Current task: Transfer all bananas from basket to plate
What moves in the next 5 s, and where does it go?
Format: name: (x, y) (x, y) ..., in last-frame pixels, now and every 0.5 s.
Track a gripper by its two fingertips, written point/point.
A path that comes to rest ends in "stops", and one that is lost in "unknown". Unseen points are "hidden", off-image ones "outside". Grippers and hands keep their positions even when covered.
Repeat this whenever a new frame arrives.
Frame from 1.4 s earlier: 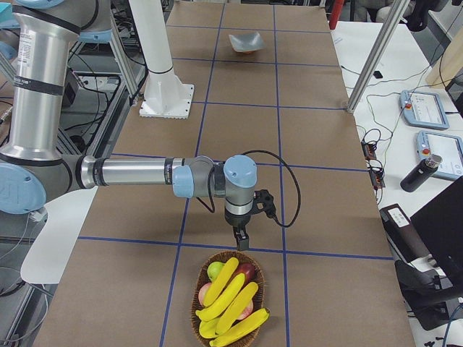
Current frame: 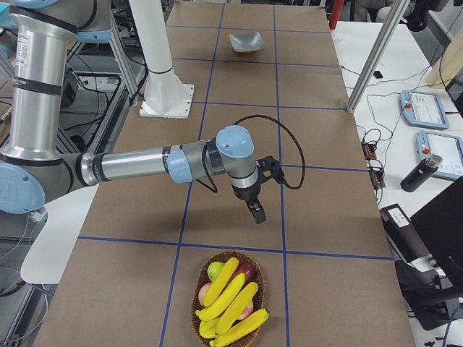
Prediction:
yellow banana: (221, 281) (221, 281) (221, 281) (221, 281) (221, 280) (222, 279) (235, 258) (249, 238) (266, 211) (287, 168) (291, 129)
robot's right gripper: (247, 200)/(259, 221) (238, 218)/(254, 238) (225, 243)/(244, 261) (216, 256)/(235, 274) (216, 258)/(231, 272) (227, 259)/(236, 266) (239, 250)/(248, 257) (254, 225)/(261, 234) (278, 202)/(284, 211) (303, 163)/(305, 173) (304, 124)/(305, 133)

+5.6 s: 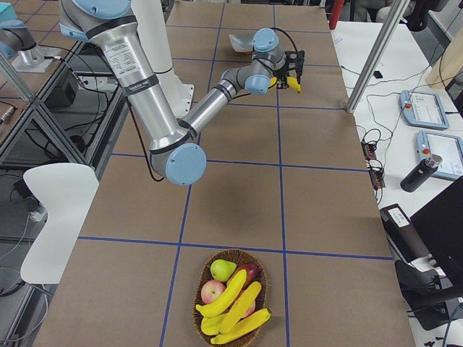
yellow banana: (284, 82) (272, 63) (266, 55) (261, 48) (257, 41) (255, 36) (254, 32) (254, 30) (255, 28) (255, 29) (254, 32)
robot's left gripper: outside (272, 15)/(268, 11) (259, 31)/(254, 25) (251, 36)/(244, 30) (244, 41)/(237, 34) (241, 42)/(234, 36) (238, 43)/(235, 40) (238, 43)/(235, 40) (239, 44)/(236, 41) (245, 39)/(243, 38) (244, 33)/(243, 34)
robot's right gripper: (288, 78)/(287, 87) (275, 59)/(274, 68) (264, 42)/(262, 51) (261, 35)/(260, 44) (261, 32)/(260, 41) (260, 31)/(259, 40) (260, 28)/(259, 38) (262, 26)/(260, 40) (270, 37)/(268, 57) (279, 71)/(278, 89) (279, 110)/(281, 128)

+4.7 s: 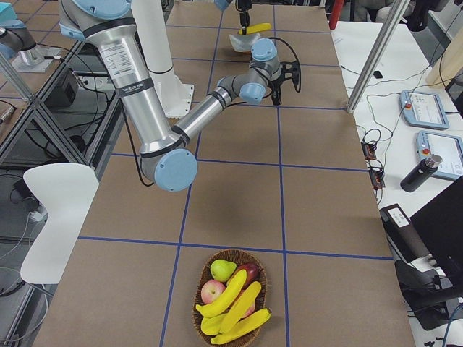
yellow banana: (255, 29) (253, 34) (251, 38) (250, 43) stops
robot's left gripper: (245, 37)/(244, 36) (243, 33)/(241, 34) (242, 39)/(240, 41) (241, 42)/(239, 44) (247, 27)/(243, 30) (249, 19)/(245, 20) stops
robot's right gripper: (279, 84)/(279, 103) (278, 122)/(282, 141) (274, 155)/(281, 175) (265, 180)/(275, 199) (258, 192)/(269, 213) (250, 223)/(265, 244) (252, 243)/(268, 264) (255, 252)/(272, 273) (256, 271)/(276, 292) (252, 281)/(271, 301) (241, 288)/(258, 308)

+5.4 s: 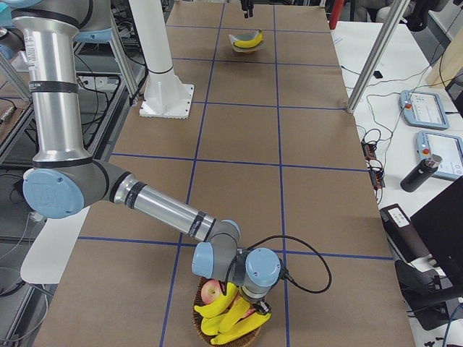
yellow banana: (239, 308) (244, 305) (260, 276) (283, 232) (295, 184) (293, 128) (285, 88) (273, 62) (262, 50) (256, 44) (255, 42)
robot's left gripper: (250, 19)/(246, 20) (250, 19)/(246, 20) (250, 19)/(246, 20) (251, 19)/(247, 20) (252, 19)/(248, 20) (256, 20)/(253, 20) (258, 31)/(254, 28) (256, 37)/(251, 33) (251, 44)/(245, 39) (248, 46)/(241, 41) (244, 47)/(237, 41)
robot's right gripper: (242, 293)/(253, 306) (248, 291)/(257, 301) (265, 273)/(275, 284) (292, 231)/(299, 242) (306, 174)/(310, 184) (302, 117)/(302, 126) (292, 82)/(290, 91) (277, 57)/(274, 66) (263, 46)/(261, 54) (257, 39)/(255, 47) (256, 37)/(255, 46)

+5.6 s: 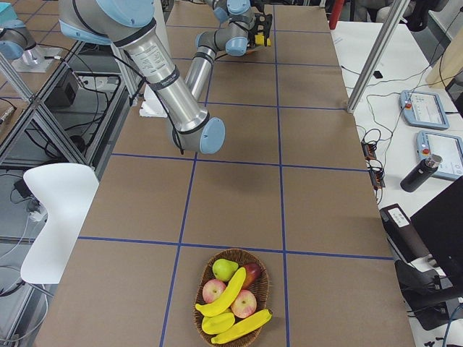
robot's left gripper: (241, 46)/(237, 43) (241, 47)/(238, 44) (241, 48)/(239, 46) (240, 43)/(239, 43) (239, 39)/(238, 41) (242, 40)/(241, 43) (245, 35)/(241, 40) stops
robot's right gripper: (256, 36)/(254, 45) (258, 26)/(256, 46) (268, 49)/(266, 67) (277, 84)/(276, 101) (281, 111)/(284, 127) (281, 140)/(289, 157) (278, 182)/(290, 202) (258, 231)/(273, 254) (235, 259)/(249, 283) (227, 270)/(241, 295) (226, 279)/(239, 303)

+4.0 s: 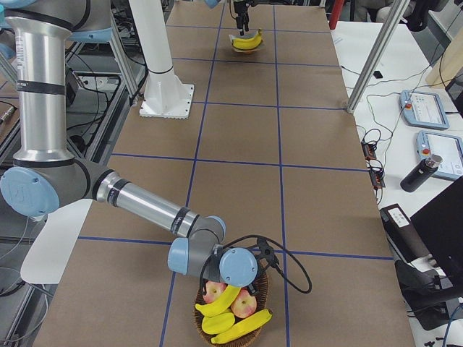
yellow banana: (225, 296) (225, 296) (225, 296) (235, 289) (247, 280) (260, 272) (280, 224) (303, 166) (302, 114) (293, 77) (281, 62)
robot's left gripper: (246, 33)/(242, 37) (247, 33)/(242, 37) (247, 33)/(242, 36) (247, 32)/(242, 36) (246, 30)/(241, 33) (248, 29)/(243, 31) (252, 32)/(250, 31) (256, 35)/(256, 32) (256, 43)/(257, 37) (252, 45)/(253, 37) (248, 47)/(249, 39)
robot's right gripper: (235, 258)/(250, 283) (227, 270)/(241, 294) (227, 279)/(240, 302) (222, 285)/(232, 304) (233, 285)/(238, 296) (255, 272)/(261, 284) (285, 229)/(288, 240) (303, 163)/(304, 173) (304, 107)/(304, 116) (288, 74)/(286, 82) (275, 58)/(274, 66)

